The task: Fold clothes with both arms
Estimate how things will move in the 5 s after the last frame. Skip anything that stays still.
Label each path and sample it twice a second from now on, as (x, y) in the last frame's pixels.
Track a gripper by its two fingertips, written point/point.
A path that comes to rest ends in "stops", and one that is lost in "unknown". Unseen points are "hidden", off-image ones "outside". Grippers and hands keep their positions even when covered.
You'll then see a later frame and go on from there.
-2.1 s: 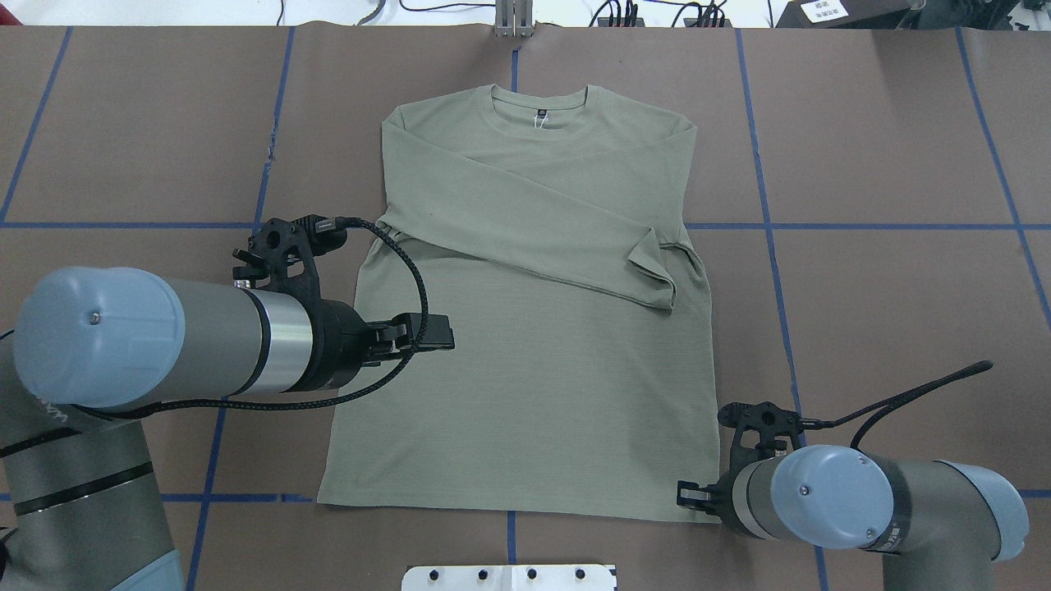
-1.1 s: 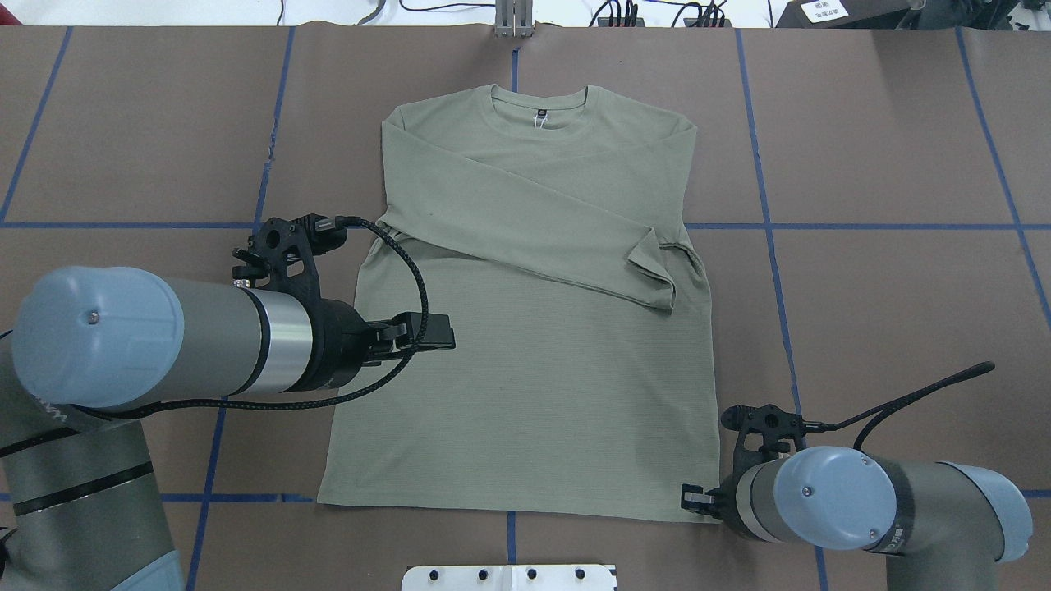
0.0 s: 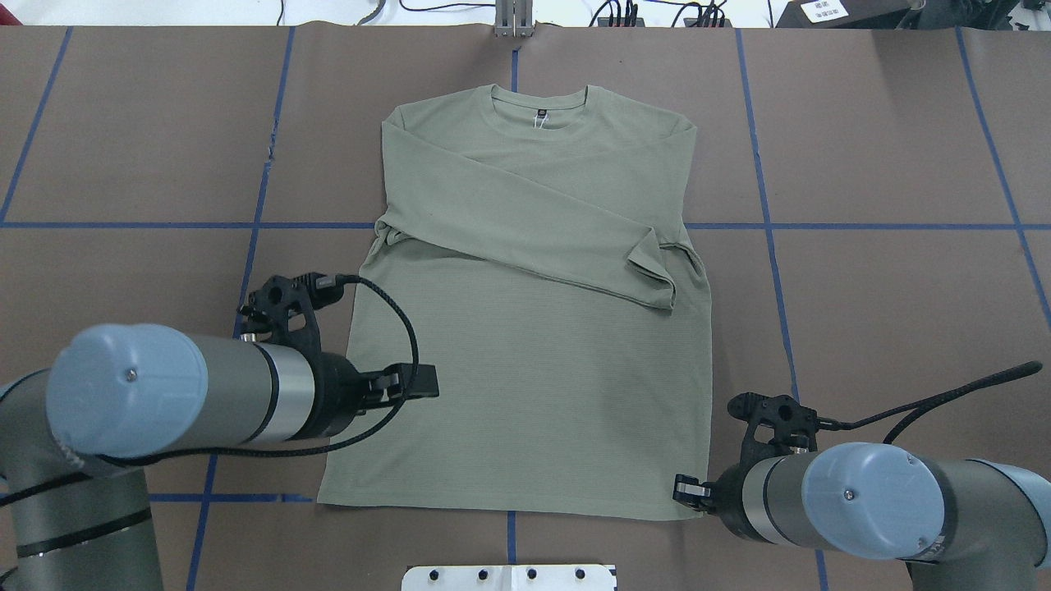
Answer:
olive green long-sleeve shirt: (530, 307) (530, 307) (530, 307) (530, 307) (530, 307) (530, 307) (530, 307) (530, 310) (526, 342) (529, 387) (529, 353)
robot's left gripper: (368, 401)/(434, 385) (330, 492)/(397, 473) (305, 494)/(370, 476) (303, 489)/(361, 473) (316, 487)/(352, 478) (322, 489)/(350, 481) (338, 485)/(341, 484) (321, 487)/(324, 487) (306, 514)/(309, 513) (294, 584)/(298, 583) (309, 550)/(312, 549)
robot's right gripper: (698, 500)/(700, 501) (699, 489)/(701, 489) (698, 480)/(700, 480) (698, 476)/(700, 476) (699, 471)/(701, 472) (702, 466)/(704, 466) (705, 461)/(707, 461) (717, 470)/(719, 471) (746, 520)/(748, 521) (778, 567)/(780, 568) (770, 487)/(773, 488)

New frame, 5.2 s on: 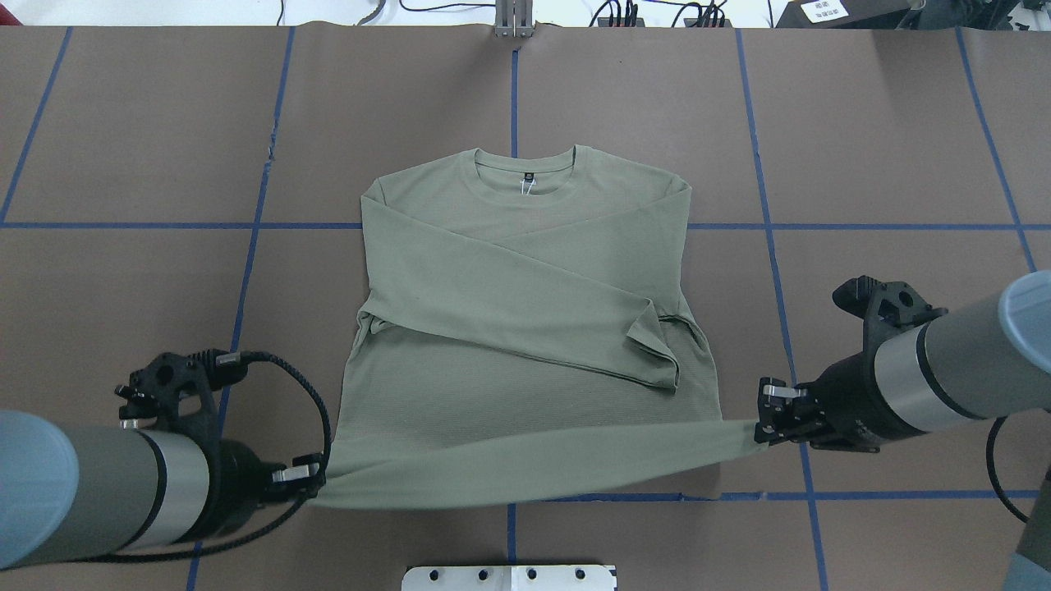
olive green long-sleeve shirt: (529, 328) (526, 298) (523, 280) (519, 269) (520, 265) (520, 260) stops
robot's left gripper: (308, 485)/(311, 484) (302, 360)/(305, 359) (304, 282)/(307, 281) (295, 223)/(298, 221) (315, 193)/(318, 192) (321, 170)/(323, 169) (341, 158)/(343, 157) (354, 147)/(357, 145) (349, 146)/(363, 140) (326, 144)/(382, 119) (322, 141)/(380, 114)
robot's right gripper: (759, 433)/(761, 434) (752, 331)/(754, 332) (734, 246)/(736, 247) (722, 179)/(724, 180) (709, 158)/(710, 160) (710, 161)/(711, 162) (694, 152)/(696, 153) (683, 146)/(684, 147) (672, 139)/(687, 148) (664, 150)/(713, 176) (687, 244)/(742, 267)

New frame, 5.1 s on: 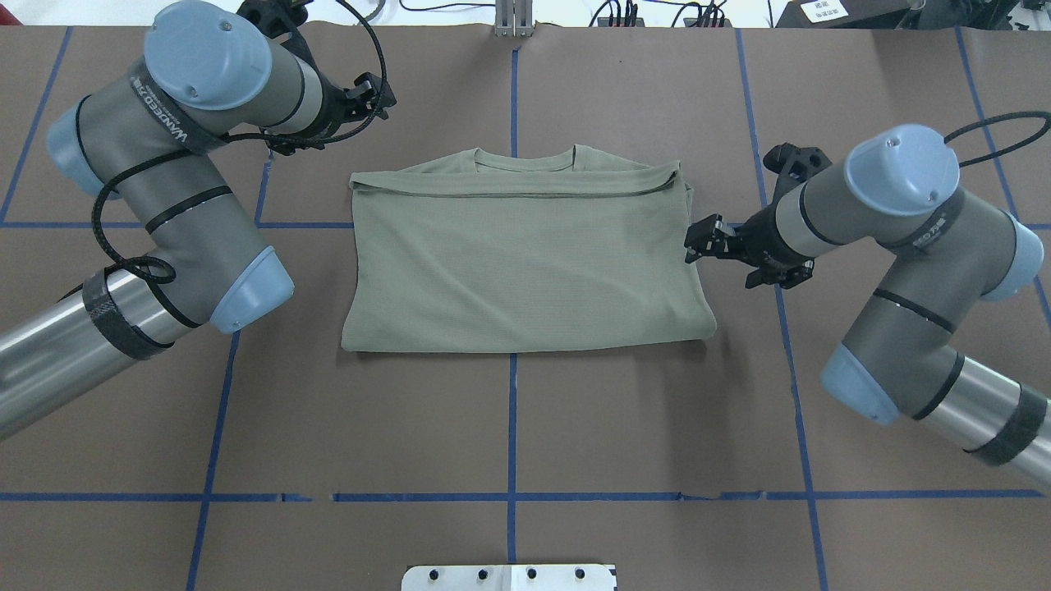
olive green long-sleeve shirt: (524, 254) (524, 254) (524, 254) (524, 254) (564, 291) (606, 331) (649, 385) stops
robot's left gripper: (322, 141)/(381, 114) (321, 143)/(379, 116) (318, 146)/(376, 120) (319, 149)/(377, 123) (321, 149)/(379, 122) (314, 153)/(372, 127) (312, 158)/(370, 132) (336, 188)/(395, 164) (409, 321)/(464, 289) (426, 400)/(478, 364) (426, 406)/(473, 374)
robot's right gripper: (688, 259)/(743, 281) (673, 312)/(725, 327) (687, 310)/(704, 315) (708, 314)/(709, 314) (734, 369)/(735, 370) (775, 470)/(776, 470) (812, 562)/(816, 562) (775, 531)/(830, 536) (761, 400)/(826, 417) (761, 345)/(823, 367) (758, 340)/(821, 362)

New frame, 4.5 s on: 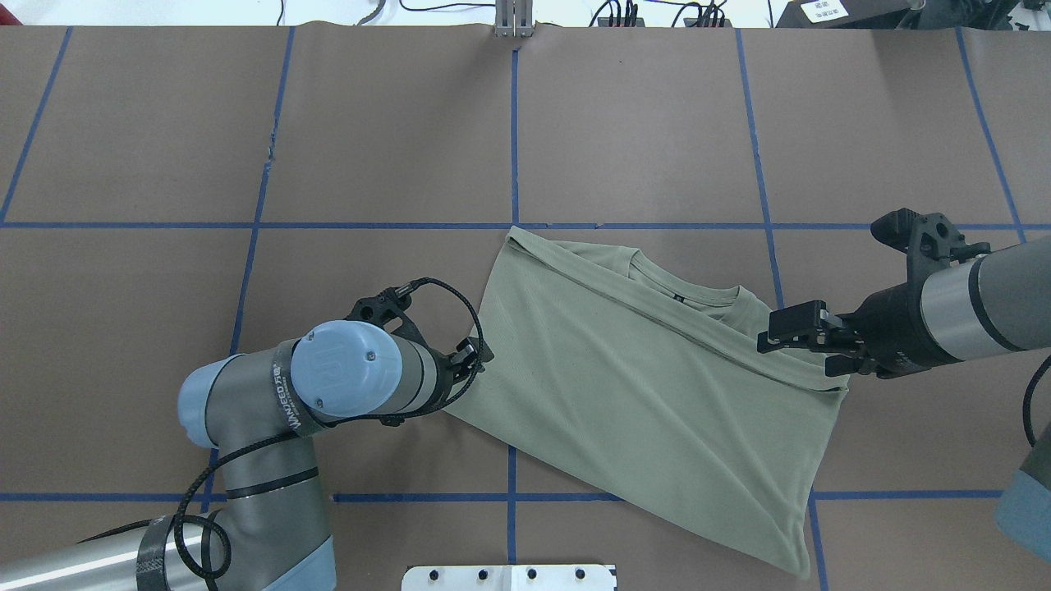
olive green long-sleeve shirt: (650, 389) (650, 389) (650, 389) (652, 387) (611, 360) (562, 330) (538, 301) (539, 280) (535, 268) stops
robot's left gripper: (426, 401)/(478, 366) (426, 406)/(472, 374) (445, 394)/(458, 386) (443, 368)/(445, 367) (408, 287)/(410, 286) (391, 216)/(393, 215) (409, 154)/(411, 153) (452, 110)/(453, 109) (445, 88)/(455, 82) (390, 87)/(438, 62) (356, 129)/(410, 106)
robot's right gripper: (760, 345)/(823, 366) (758, 340)/(821, 362) (761, 337)/(823, 359) (764, 331)/(826, 354) (772, 314)/(833, 338) (763, 303)/(823, 327) (763, 301)/(823, 326) (765, 300)/(825, 325) (764, 300)/(824, 324) (751, 296)/(812, 319) (695, 315)/(761, 328)

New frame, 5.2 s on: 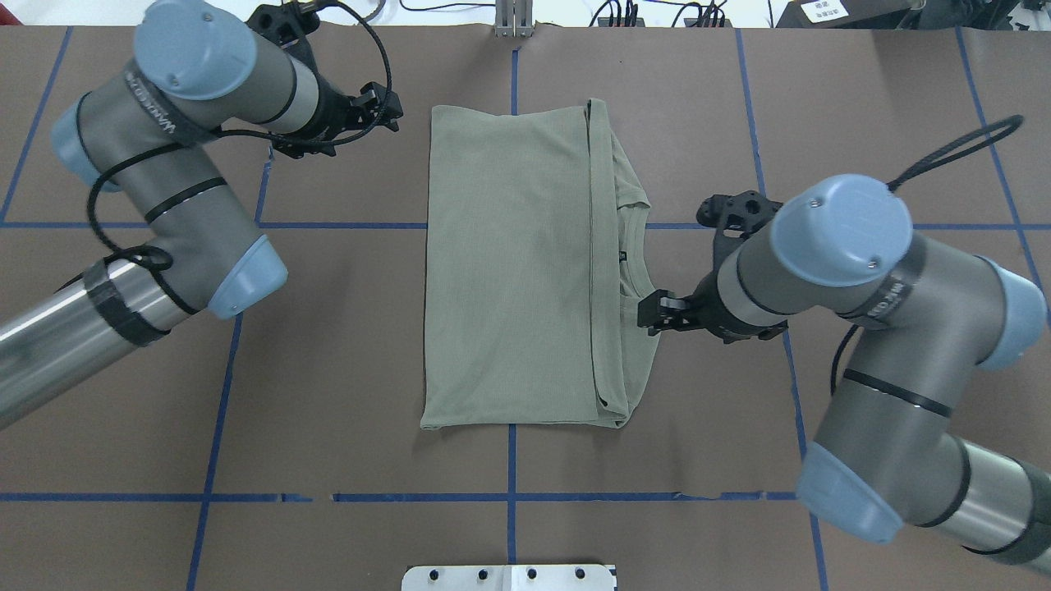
robot's left gripper: (333, 150)/(391, 128) (306, 171)/(365, 150) (306, 174)/(365, 152) (306, 176)/(366, 154) stops
robot's right gripper: (651, 328)/(720, 335) (587, 351)/(654, 347) (580, 381)/(644, 374) (588, 397)/(649, 387) (597, 401)/(659, 390) (624, 389)/(686, 378) (681, 373)/(744, 359) (638, 319)/(702, 306) (582, 284)/(643, 269) (582, 293)/(639, 275) (592, 312)/(649, 294)

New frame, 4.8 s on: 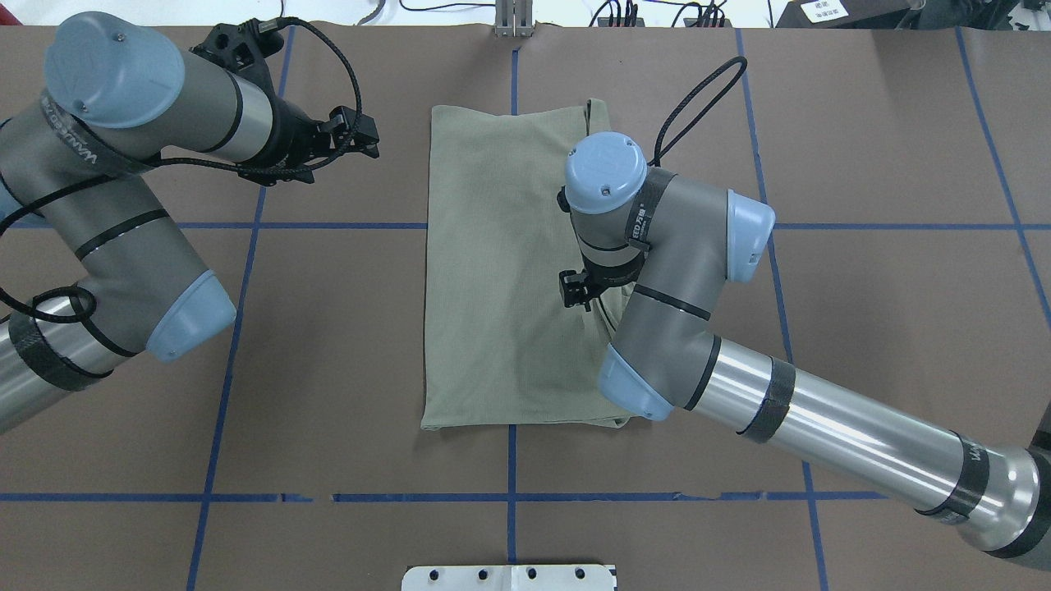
robot's left gripper: (314, 174)/(373, 152) (315, 174)/(374, 151) (316, 173)/(376, 149) (320, 172)/(379, 149) (325, 177)/(385, 152) (326, 174)/(386, 148) (325, 165)/(386, 139) (324, 160)/(386, 134) (327, 159)/(390, 132) stops
robot's right gripper: (590, 306)/(647, 288) (596, 316)/(653, 299) (609, 321)/(665, 304) (655, 310)/(712, 293) (672, 287)/(730, 269) (615, 246)/(674, 228) (597, 228)/(651, 211) (601, 217)/(654, 200) (613, 210)/(667, 194) (639, 199)/(693, 183) (648, 189)/(702, 174)

